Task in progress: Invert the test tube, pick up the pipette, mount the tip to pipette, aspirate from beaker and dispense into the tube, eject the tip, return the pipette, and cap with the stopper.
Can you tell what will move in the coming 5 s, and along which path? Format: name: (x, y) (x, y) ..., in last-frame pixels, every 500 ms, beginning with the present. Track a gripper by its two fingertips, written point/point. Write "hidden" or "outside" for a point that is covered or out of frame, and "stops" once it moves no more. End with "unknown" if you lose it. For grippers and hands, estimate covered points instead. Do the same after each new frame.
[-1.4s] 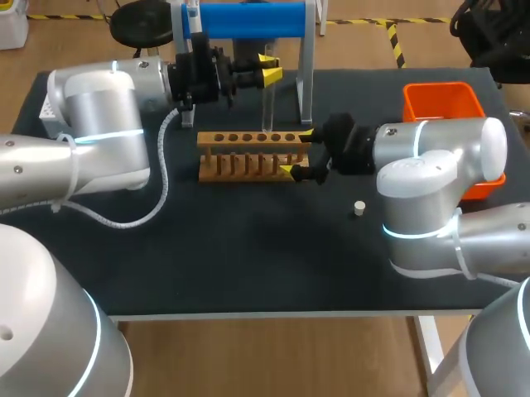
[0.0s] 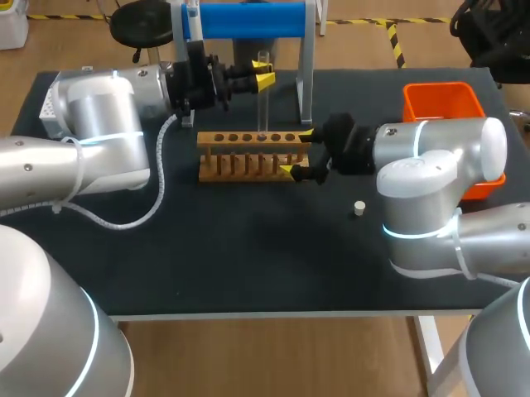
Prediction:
clear glass test tube: (263, 96) (263, 98) (263, 100) (263, 102) (263, 103) (262, 105) (261, 108) stops
robot's left gripper: (273, 68)/(275, 74) (271, 71)/(273, 77) (272, 74)/(274, 79) (273, 76)/(274, 82) (273, 76)/(275, 82) (271, 81)/(273, 86) (270, 83)/(272, 89) (270, 83)/(272, 89) (270, 84)/(272, 90) (270, 86)/(272, 92) (268, 88)/(270, 94)

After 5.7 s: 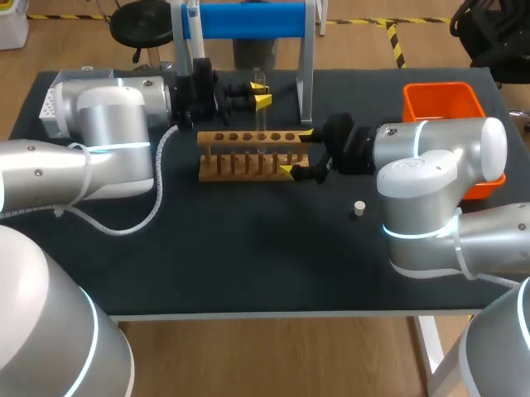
clear glass test tube: (261, 113) (261, 115) (261, 118) (261, 120) (261, 122) (261, 124) stops
robot's left gripper: (269, 91)/(271, 96) (269, 93)/(271, 99) (269, 96)/(271, 101) (269, 98)/(271, 104) (269, 100)/(271, 105) (270, 101)/(272, 107) (268, 98)/(273, 110) (256, 86)/(267, 111) (216, 89)/(233, 113) (203, 90)/(221, 113) (100, 94)/(129, 111)

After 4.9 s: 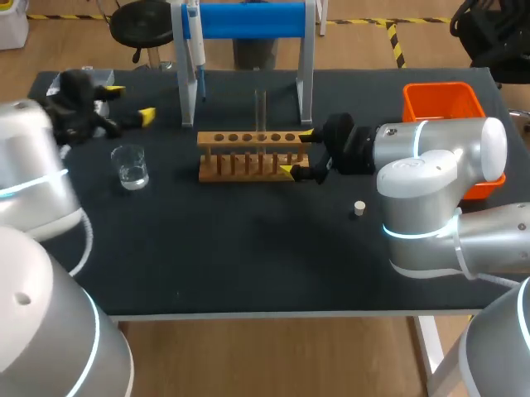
robot's left gripper: (119, 92)/(146, 110) (65, 98)/(100, 108) (63, 96)/(99, 102) (62, 95)/(98, 101) (61, 94)/(96, 101) (61, 95)/(96, 101) (60, 94)/(96, 101) (60, 93)/(95, 99) (60, 89)/(95, 94) (63, 89)/(92, 93) (68, 90)/(88, 93)

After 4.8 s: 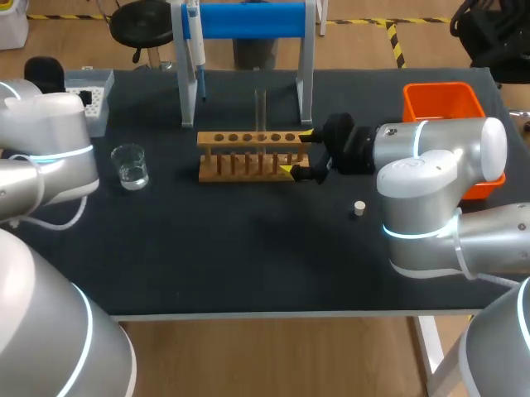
robot's left gripper: (66, 90)/(89, 94) (69, 89)/(88, 92) (73, 87)/(89, 89) (75, 87)/(89, 89) (77, 87)/(88, 89) (77, 88)/(87, 89) (78, 89)/(88, 90) (79, 90)/(89, 92) (82, 91)/(85, 91) (81, 88)/(84, 88) (80, 82)/(82, 82)

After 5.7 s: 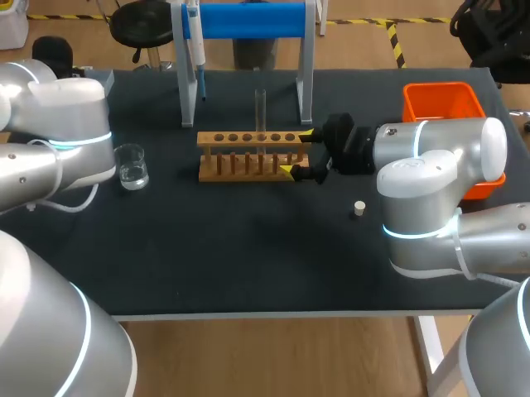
blue pipette tip: hidden hidden hidden hidden (111, 98) (131, 100) (177, 118) (213, 125) (223, 127) stops
robot's left gripper: (77, 70)/(80, 71) (90, 69)/(93, 70) (83, 71)/(85, 72) (107, 81)/(109, 83) (117, 85)/(118, 87) (131, 84)/(133, 86) (182, 102)/(183, 104) (220, 110)/(220, 112) (229, 111)/(230, 113) stops
robot's right gripper: (280, 168)/(296, 140) (280, 168)/(296, 140) (280, 168)/(296, 140) (280, 168)/(296, 140) (280, 168)/(296, 140) (280, 168)/(296, 140) (280, 168)/(296, 140) (280, 168)/(296, 140) (280, 168)/(296, 140) (284, 167)/(299, 139) (301, 172)/(309, 141)

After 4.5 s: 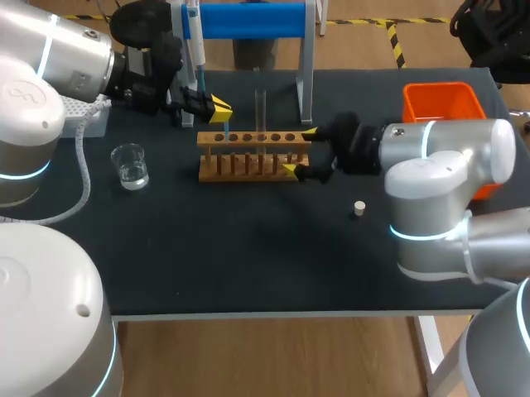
blue pipette tip: (226, 127) (227, 127) (233, 130) (248, 137) (259, 142) stops
robot's left gripper: (230, 111)/(231, 113) (230, 111)/(231, 113) (232, 112)/(233, 115) (257, 122)/(257, 124) (264, 126)/(265, 128) stops
robot's right gripper: (284, 167)/(299, 139) (301, 172)/(309, 141) (315, 172)/(318, 139) (309, 174)/(312, 140) (305, 170)/(306, 135) (287, 163)/(284, 129) (273, 163)/(266, 129) (257, 159)/(250, 128) (247, 151)/(243, 132) (243, 149)/(240, 134) (242, 145)/(241, 139)

